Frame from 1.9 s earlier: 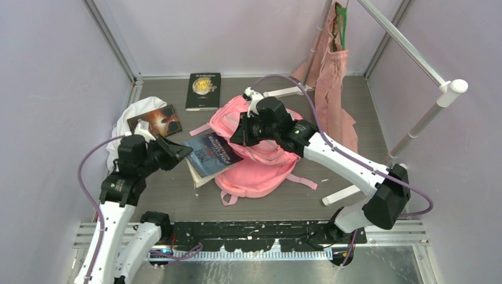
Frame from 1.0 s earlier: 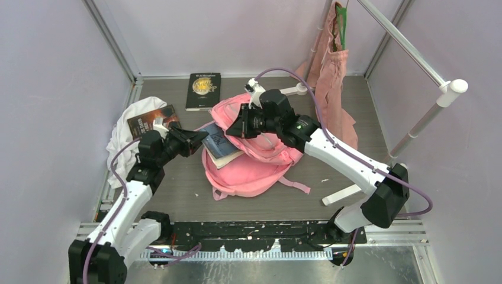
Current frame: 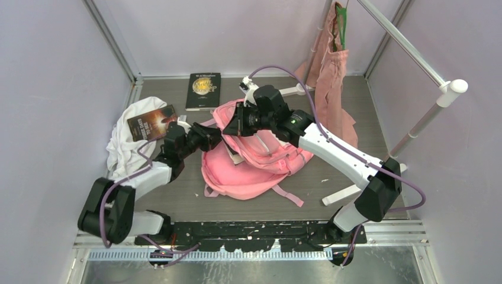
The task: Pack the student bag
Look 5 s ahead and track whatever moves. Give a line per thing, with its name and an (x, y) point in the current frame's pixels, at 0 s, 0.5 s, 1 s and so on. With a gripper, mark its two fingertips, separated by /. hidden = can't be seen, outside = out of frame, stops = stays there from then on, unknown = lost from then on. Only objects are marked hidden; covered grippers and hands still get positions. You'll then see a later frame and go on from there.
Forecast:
pink backpack: (253, 151) (253, 151) (254, 152) (254, 152) (255, 153) (256, 153) (258, 155) (261, 157) stops
blue book: (240, 144) (233, 141) (239, 145) hidden hidden (248, 162) (249, 164) hidden hidden hidden hidden
robot's left gripper: (226, 132)/(226, 130) (210, 126)/(210, 124) (236, 136)/(236, 134) (246, 140)/(248, 135) (226, 143)/(234, 136) (208, 160)/(215, 152) (202, 164)/(209, 155) (194, 154)/(202, 146) (179, 151)/(186, 142) (161, 154)/(167, 143) (147, 146)/(156, 130)
robot's right gripper: (224, 132)/(224, 132) (223, 132)/(224, 132) (221, 135)/(222, 135) (222, 135)/(222, 135) (231, 135)/(231, 135) (228, 150)/(228, 149) (226, 165)/(226, 165) (226, 190)/(239, 182) (227, 164)/(243, 155) (229, 158)/(246, 151) (228, 155)/(244, 148)

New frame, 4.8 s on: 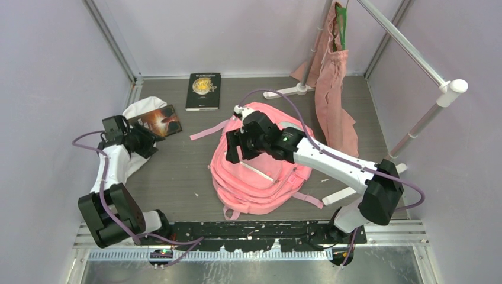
robot's left gripper: (157, 148)/(163, 139) (134, 139)/(146, 123) (145, 119)/(158, 108) (147, 108)/(156, 101) (170, 106)/(184, 102) (163, 112)/(174, 110) (173, 112)/(173, 112) (177, 112)/(178, 112) (162, 128)/(183, 125) (164, 114)/(179, 110) (162, 118)/(173, 115)
robot's right gripper: (227, 157)/(244, 151) (230, 161)/(245, 154) (233, 166)/(248, 159) (233, 166)/(248, 160) (231, 167)/(247, 161) (232, 166)/(247, 161) (232, 165)/(248, 160) stops

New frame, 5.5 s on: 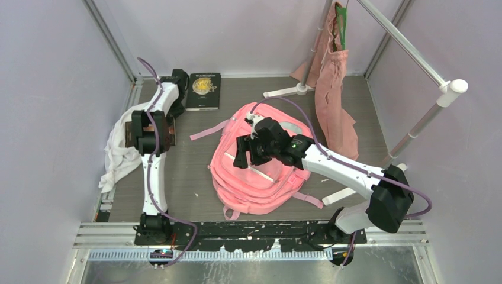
brown Three Days to See book: (150, 133) (157, 138) (175, 148) (188, 161) (193, 171) (194, 177) (190, 183) (188, 186) (188, 186) (189, 185) (189, 181)
robot's left gripper: (166, 119)/(173, 117) (170, 121)/(170, 121) (180, 128)/(180, 128) (183, 146)/(184, 146) (192, 167)/(193, 167) (196, 169)/(197, 169) (200, 177)/(202, 176) (182, 180)/(191, 173) (160, 187)/(172, 174) (164, 189)/(172, 176) (172, 181)/(179, 170)
robot's right gripper: (235, 164)/(250, 159) (234, 164)/(250, 159) (237, 164)/(252, 160) (219, 158)/(233, 161) (204, 152)/(214, 166) (195, 157)/(205, 172) (208, 159)/(224, 168) (210, 165)/(227, 170) (190, 178)/(202, 177) (195, 182)/(209, 182) (203, 183)/(206, 182)

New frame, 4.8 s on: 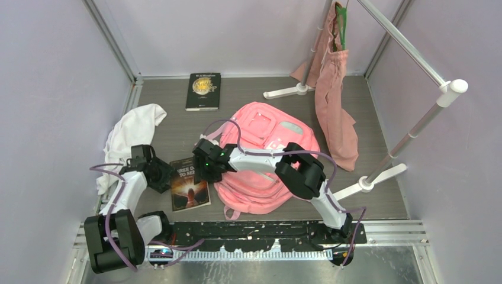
brown Three Days to See book: (189, 184) (192, 173) (209, 127) (249, 123) (236, 145) (225, 141) (223, 141) (223, 141) (223, 141) (215, 135) (193, 129)
robot's left gripper: (171, 187)/(178, 175) (171, 182)/(178, 170) (150, 151)/(165, 136) (173, 156)/(185, 142) (195, 178)/(207, 166) (202, 175)/(209, 162) (203, 166)/(207, 155) (202, 168)/(207, 153) (213, 161)/(218, 148) (214, 149)/(214, 148) (182, 141)/(183, 141)
robot's right gripper: (196, 183)/(208, 182) (202, 180)/(203, 180) (219, 136)/(220, 136) (259, 132)/(261, 132) (244, 149)/(245, 150) (233, 143)/(234, 145) (233, 143)/(234, 144) (234, 143)/(235, 145) (233, 143)/(234, 144) (231, 143)/(234, 148) (235, 155)/(249, 152)

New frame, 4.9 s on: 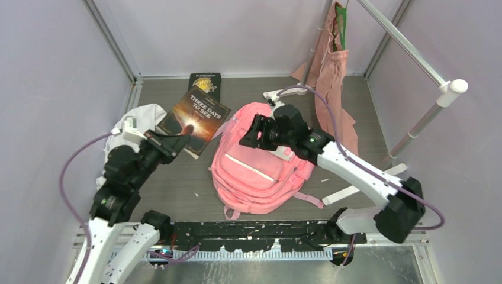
pink backpack: (262, 158) (262, 158) (263, 158) (265, 148) (267, 142) (265, 143) (261, 147) (259, 149) (259, 150) (262, 150) (264, 151)
blue book: hidden hidden hidden hidden (254, 155) (251, 157) (248, 161) (246, 162) (247, 162) hidden hidden
brown Three Days to See book: (194, 121) (189, 163) (188, 170) (198, 170) (209, 169) (224, 161) (243, 148) (246, 147) hidden hidden hidden
robot's left gripper: (188, 136)/(189, 135) (182, 175)/(184, 174) (181, 180)/(182, 179) (183, 174)/(184, 174) (196, 184)/(197, 183) (213, 168)/(214, 167) (234, 148)/(234, 147) (234, 155)/(245, 143) (204, 150)/(220, 141) (195, 137)/(213, 127) (194, 120)/(213, 112)
robot's right gripper: (239, 143)/(252, 145) (231, 193)/(241, 186) (236, 193)/(237, 193) (240, 169)/(241, 168) (240, 134)/(240, 134) (236, 135)/(236, 135) (231, 138)/(232, 138) (229, 138)/(229, 138) (232, 145)/(232, 145) (243, 164)/(258, 161) (244, 154)/(261, 150)

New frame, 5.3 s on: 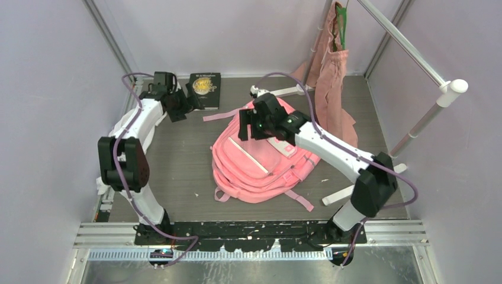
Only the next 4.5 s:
black book with gold circle: (203, 92) (203, 92) (203, 92) (203, 92) (203, 92) (202, 92) (201, 96) (193, 118) (170, 162) (166, 174)
robot's left gripper: (187, 117)/(204, 108) (184, 103)/(203, 98) (181, 107)/(199, 101) (172, 111)/(184, 101) (179, 106)/(187, 97) (184, 106)/(188, 102) (187, 112)/(189, 110) (183, 117)/(186, 114) (167, 132)/(172, 128) (157, 162)/(165, 155)
robot's right gripper: (240, 136)/(258, 133) (233, 121)/(250, 122) (223, 100)/(239, 102) (223, 98)/(233, 103) (219, 97)/(227, 102) (211, 104)/(213, 106) (214, 106)/(216, 107) (198, 124)/(199, 125) (179, 172)/(180, 172) (194, 170)/(200, 170)

